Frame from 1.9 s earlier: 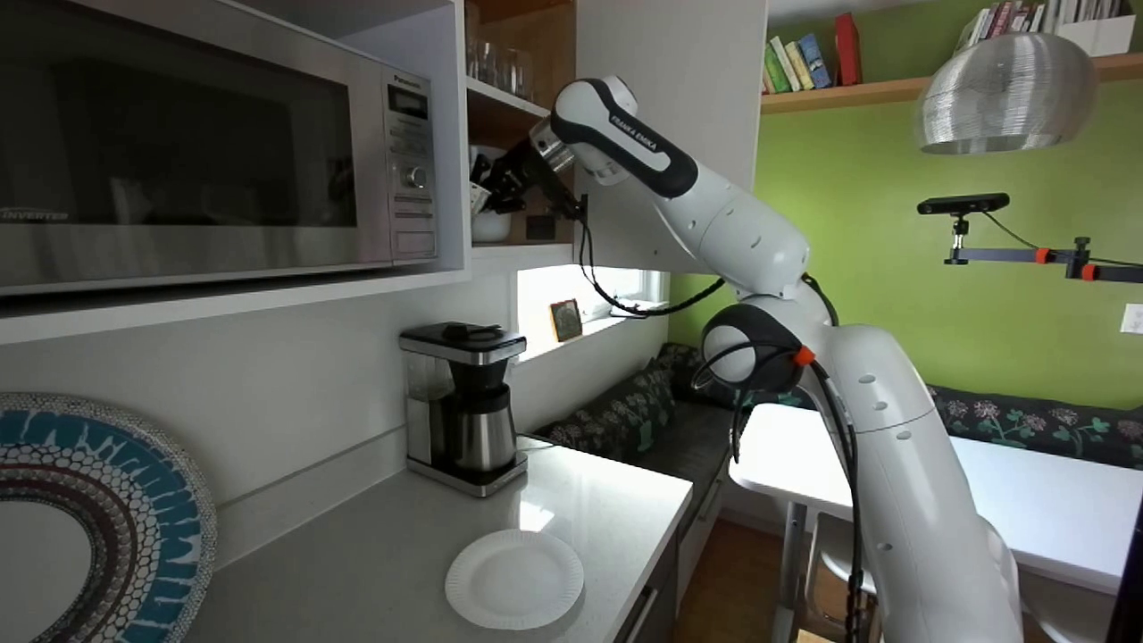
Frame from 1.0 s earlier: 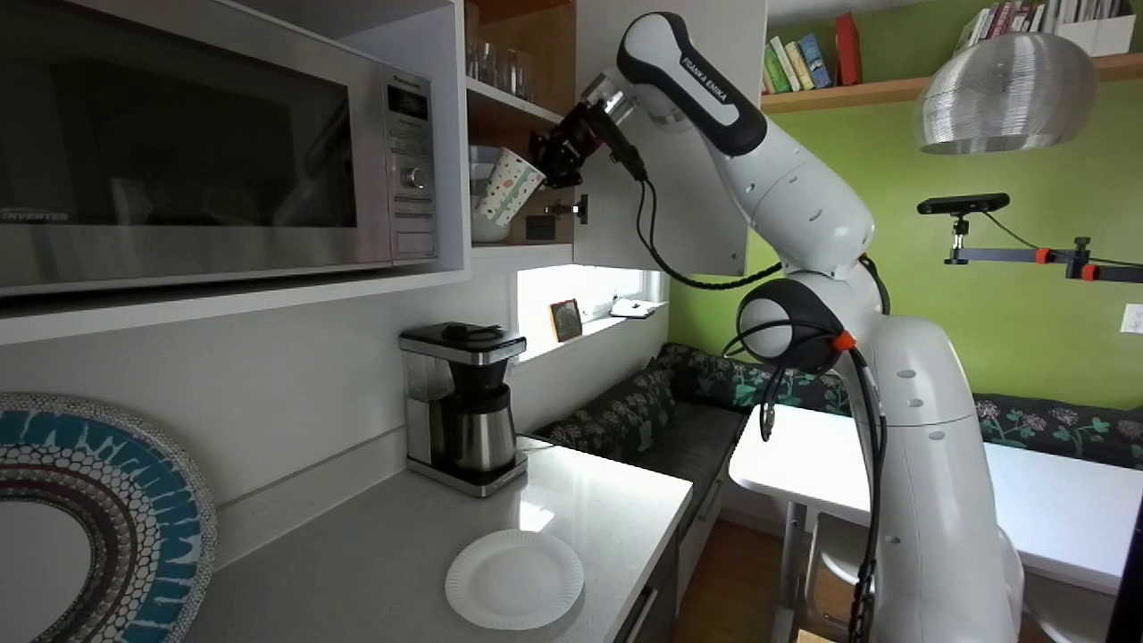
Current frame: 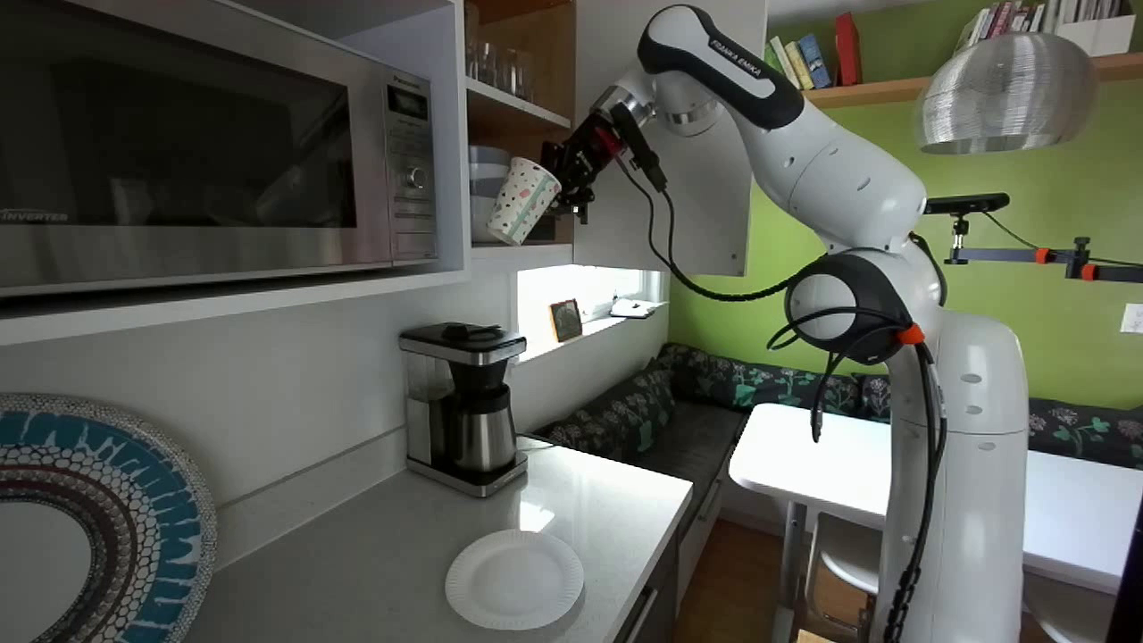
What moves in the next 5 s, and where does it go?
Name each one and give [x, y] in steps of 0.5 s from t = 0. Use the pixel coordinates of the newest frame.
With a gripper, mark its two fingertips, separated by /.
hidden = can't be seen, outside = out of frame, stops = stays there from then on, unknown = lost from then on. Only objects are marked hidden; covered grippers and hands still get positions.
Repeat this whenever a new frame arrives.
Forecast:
polka dot paper cup: [521, 200] [527, 226] [533, 252] [533, 290] [519, 369] [518, 419] [527, 451] [535, 511] [530, 547] stops
gripper: [536, 215]/[536, 214] [548, 260]/[548, 259] [552, 264]/[552, 263] [548, 300]/[548, 300] [523, 368]/[523, 368] [528, 411]/[528, 410] [540, 440]/[539, 440] [543, 500]/[542, 501] [538, 531]/[538, 531] [538, 528]/[536, 531] [559, 482]/[542, 496]

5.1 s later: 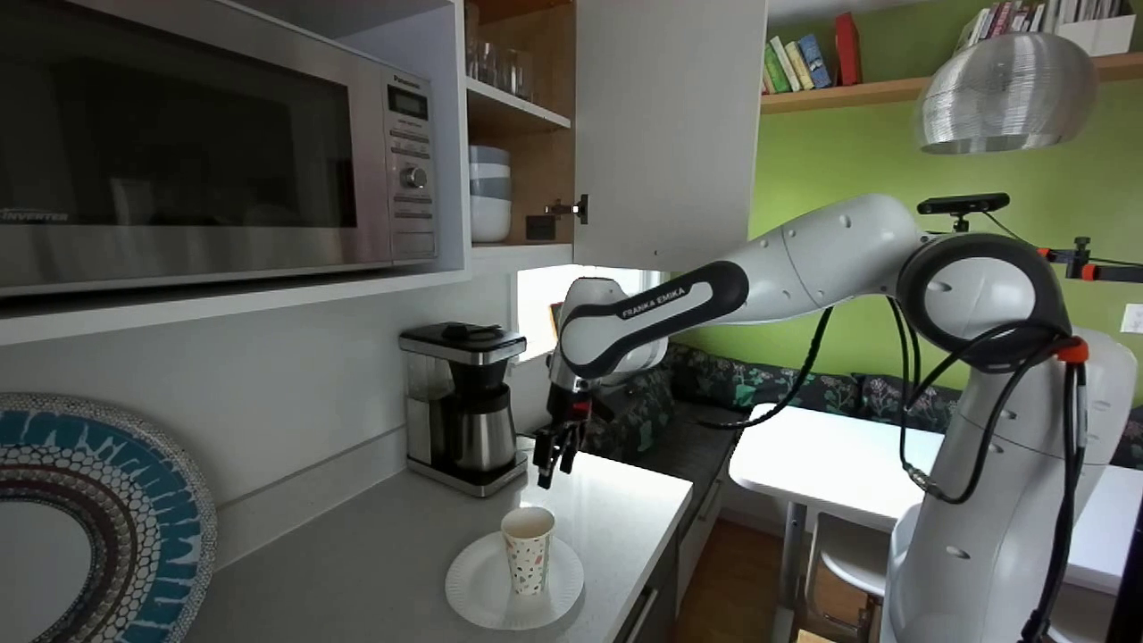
gripper: [565, 472]/[546, 487] [628, 409]/[598, 427] [674, 371]/[642, 390] [685, 352]/[654, 372] [748, 285]/[718, 311] [777, 232]/[750, 263] [752, 217]/[729, 244] [752, 214]/[729, 239] [777, 208]/[753, 238] [779, 204]/[754, 232] [776, 199]/[750, 223]

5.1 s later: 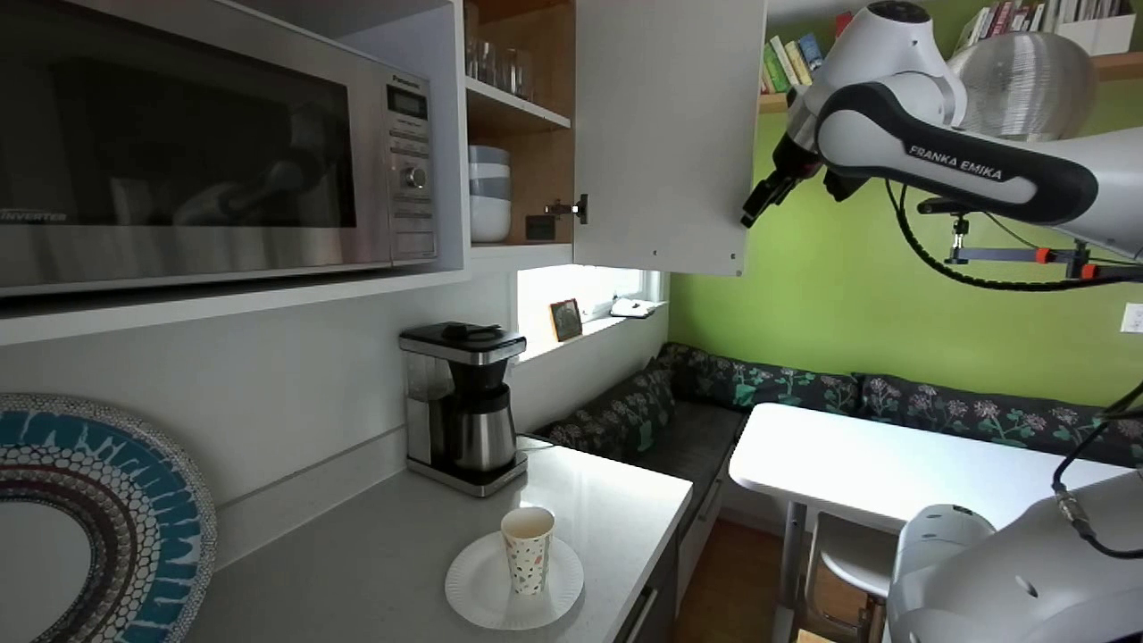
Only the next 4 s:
white cabinet door: [666, 130] [666, 130] [666, 130] [650, 131] [634, 132] [613, 132] [572, 133] [535, 134] [527, 132]
gripper: [773, 203]/[746, 225] [759, 206]/[732, 222] [747, 203]/[721, 218] [729, 205]/[705, 216] [698, 202]/[674, 206] [635, 210]/[612, 208] [599, 189]/[577, 181] [619, 169]/[598, 165] [641, 171]/[619, 170]

